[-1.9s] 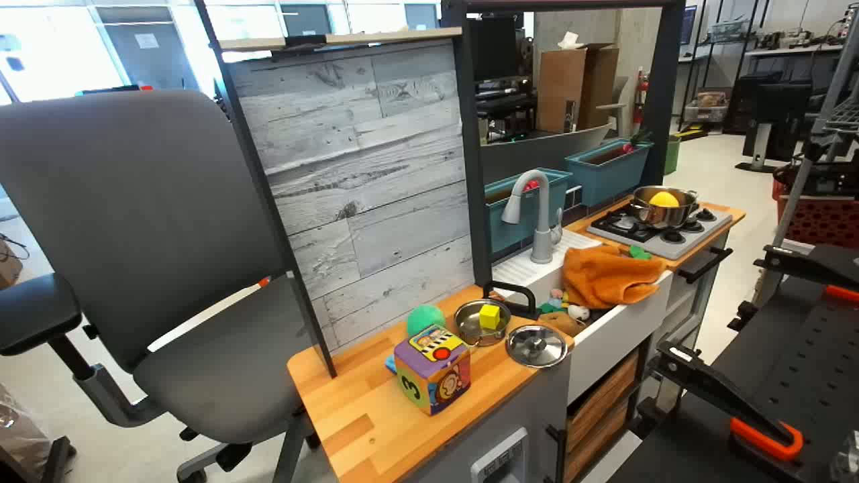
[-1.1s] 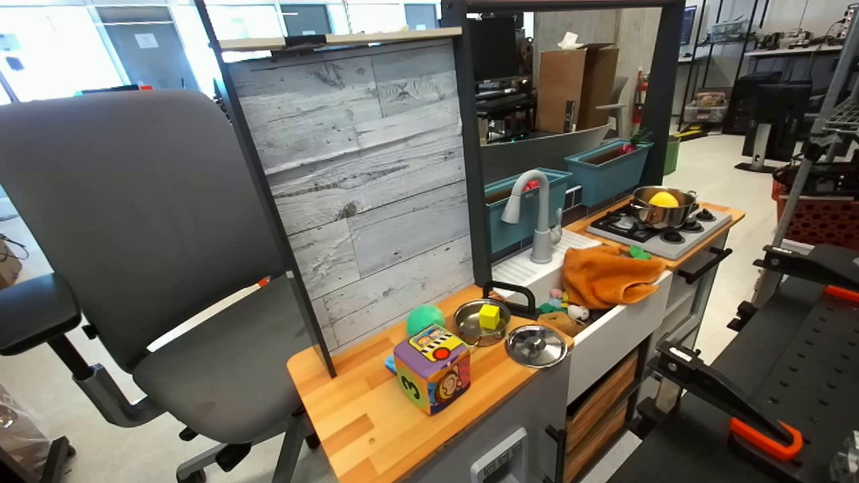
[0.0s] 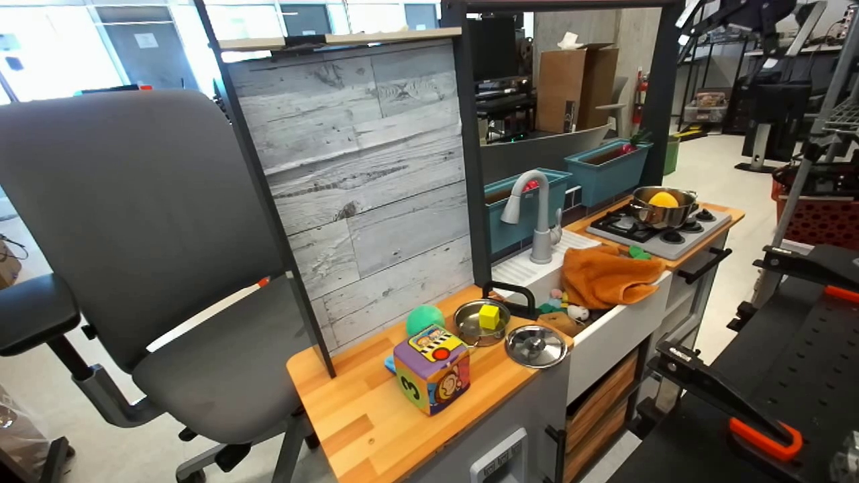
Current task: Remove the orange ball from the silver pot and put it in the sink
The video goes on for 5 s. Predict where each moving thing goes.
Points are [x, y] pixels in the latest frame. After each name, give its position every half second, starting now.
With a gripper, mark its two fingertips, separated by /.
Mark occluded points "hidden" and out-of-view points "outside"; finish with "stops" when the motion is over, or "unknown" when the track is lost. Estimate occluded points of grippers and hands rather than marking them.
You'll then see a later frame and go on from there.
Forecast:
gripper: [745, 87]/[681, 69] [710, 135]/[668, 119] [713, 176]/[684, 162] [673, 193]/[654, 180] [651, 202]/[634, 190] [667, 201]/[651, 189] [665, 195]/[650, 183] [669, 203]/[653, 194] [673, 201]/[656, 190] [663, 174]/[646, 164] [674, 186]/[647, 183]

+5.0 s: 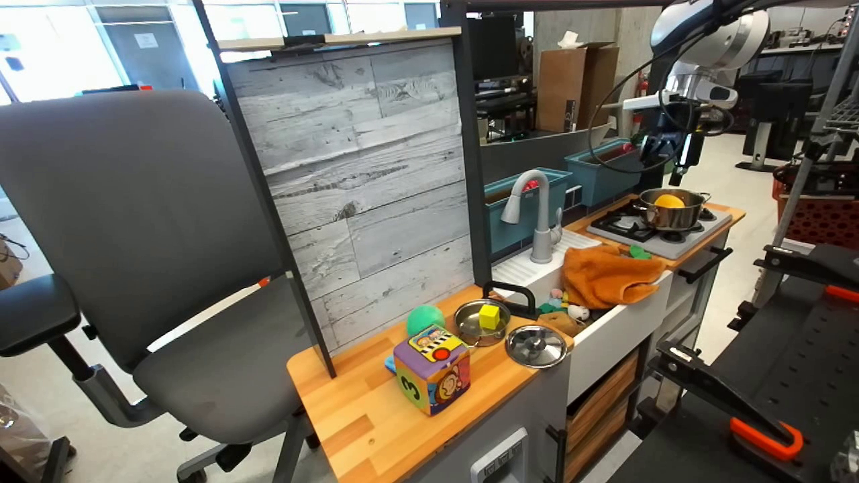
orange ball: [668, 207] [668, 207] [668, 207] [667, 207] [668, 207] [657, 196] [642, 182] [625, 184] [600, 215] [591, 244] [589, 268]
gripper: [674, 186]/[647, 183] [693, 182]/[664, 179] [699, 197]/[669, 193] [679, 204]/[652, 197] [679, 213]/[658, 206] [672, 208]/[663, 205] [644, 183]/[637, 181] [633, 182]/[622, 181] [612, 211]/[599, 211] [569, 238]/[556, 238] [572, 222]/[559, 221]

